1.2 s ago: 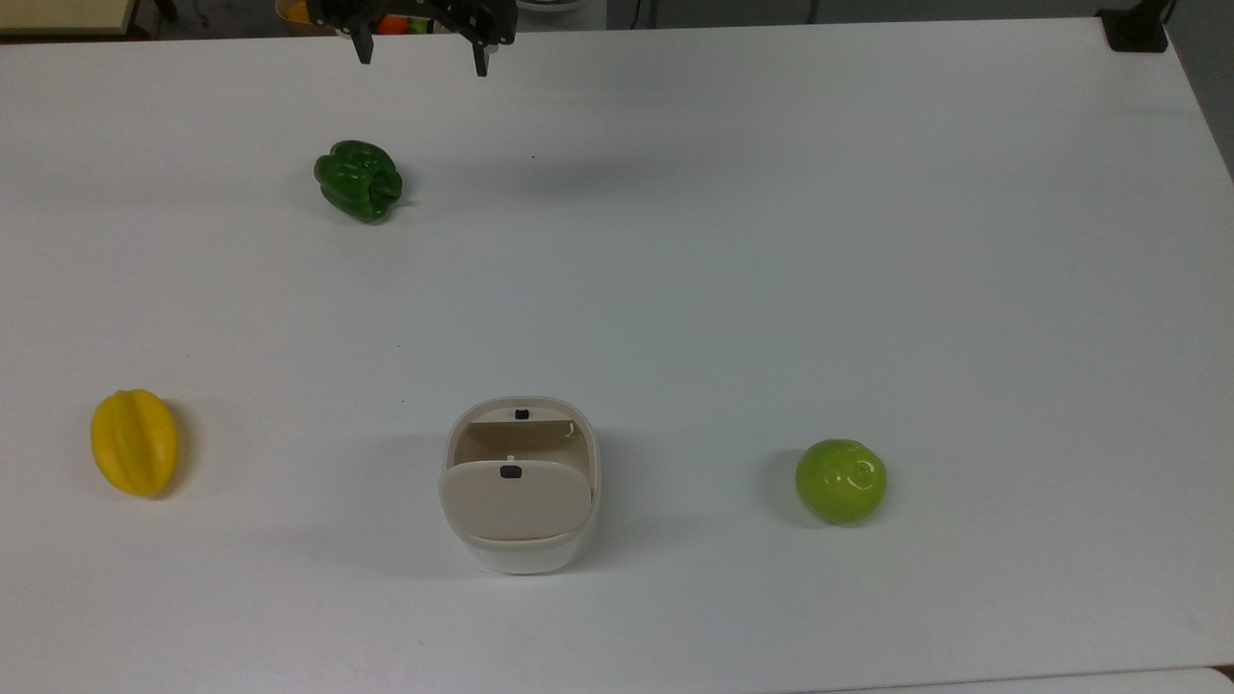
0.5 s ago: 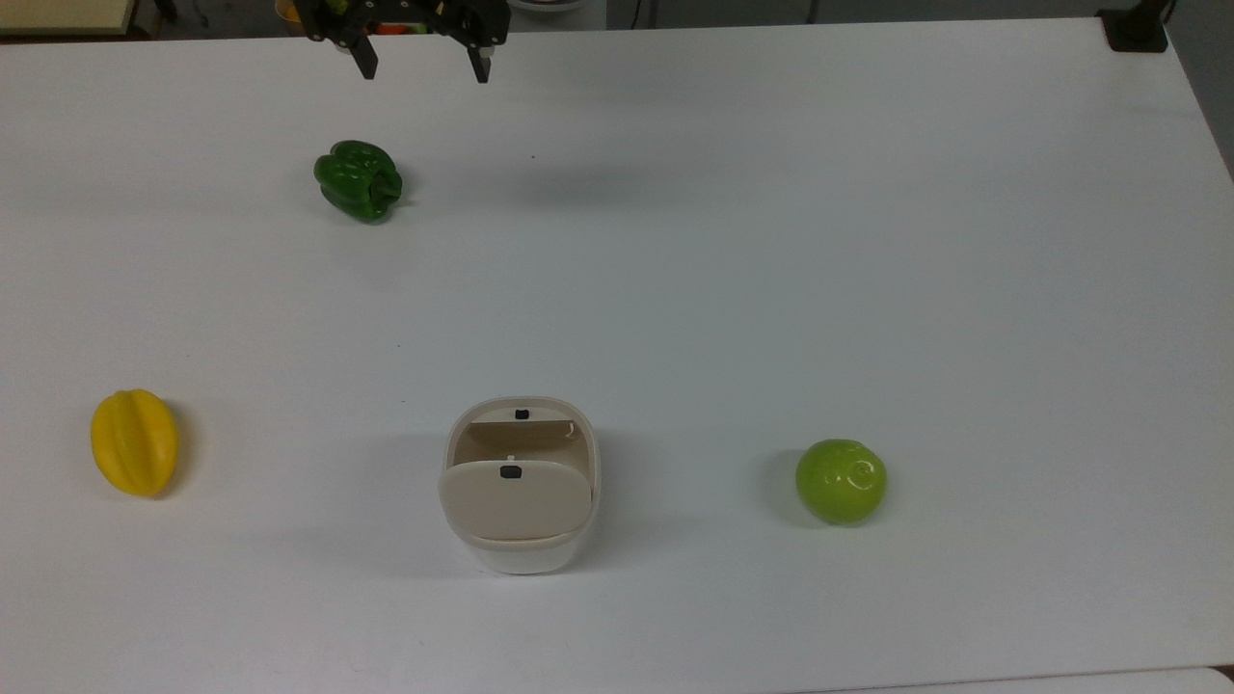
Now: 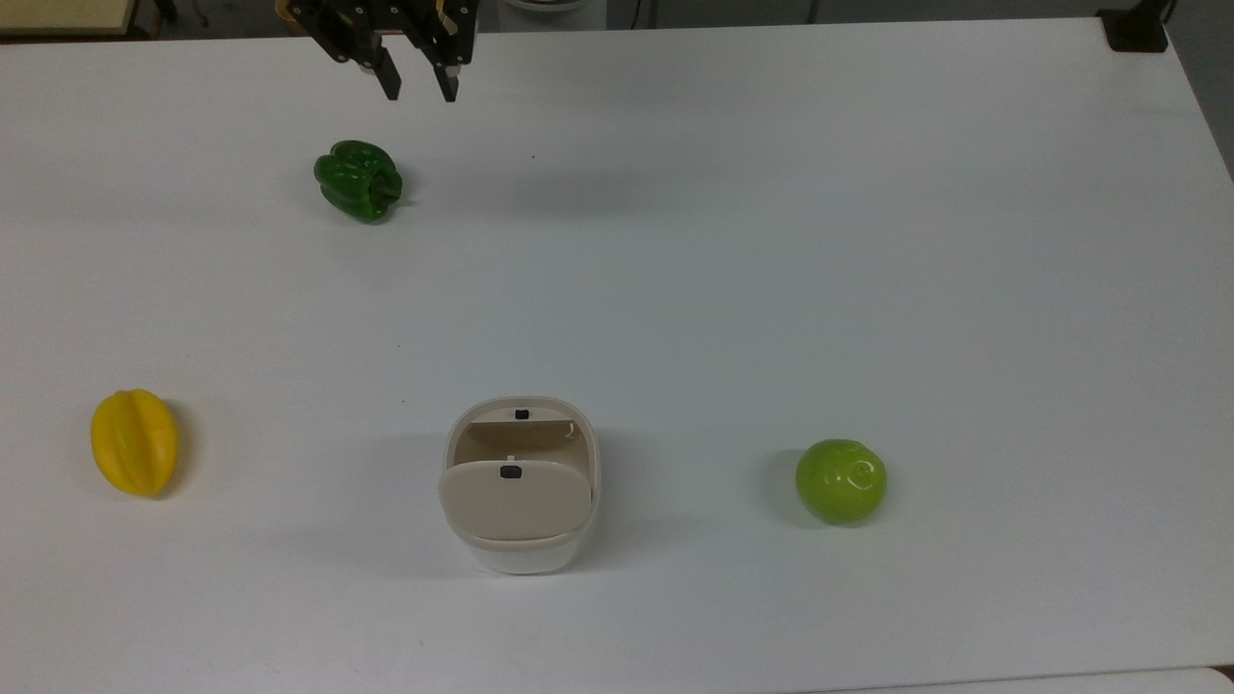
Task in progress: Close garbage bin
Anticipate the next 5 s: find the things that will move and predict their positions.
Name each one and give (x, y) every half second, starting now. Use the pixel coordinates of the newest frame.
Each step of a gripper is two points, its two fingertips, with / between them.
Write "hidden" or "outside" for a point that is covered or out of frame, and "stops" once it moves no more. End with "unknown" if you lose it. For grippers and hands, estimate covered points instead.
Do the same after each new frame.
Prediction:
white garbage bin lid: (515, 499) (515, 499) (515, 499) (515, 499) (515, 499) (515, 499) (515, 499) (515, 497) (517, 478) stops
gripper: (400, 95)/(454, 96) (453, 179)/(454, 179) (454, 276)/(455, 276) (425, 416)/(426, 416) (460, 438)/(461, 438) (491, 475)/(492, 475) (496, 490)/(497, 490) (481, 493)/(482, 493) (486, 441)/(487, 441) (515, 419)/(516, 419) (518, 420)/(519, 420)

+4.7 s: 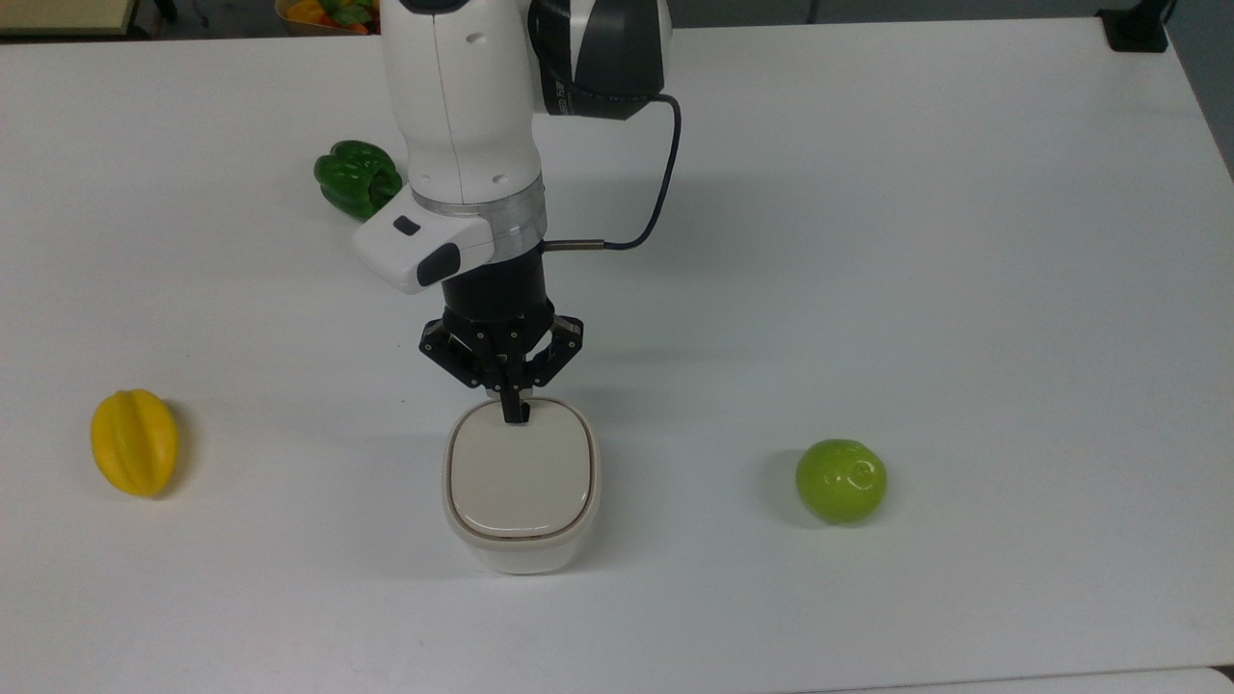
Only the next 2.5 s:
gripper: (517, 418)/(518, 418) (519, 421)/(520, 421) (517, 418)/(518, 418) (503, 229)/(517, 228) (410, 100)/(477, 100) (396, 54)/(498, 59)

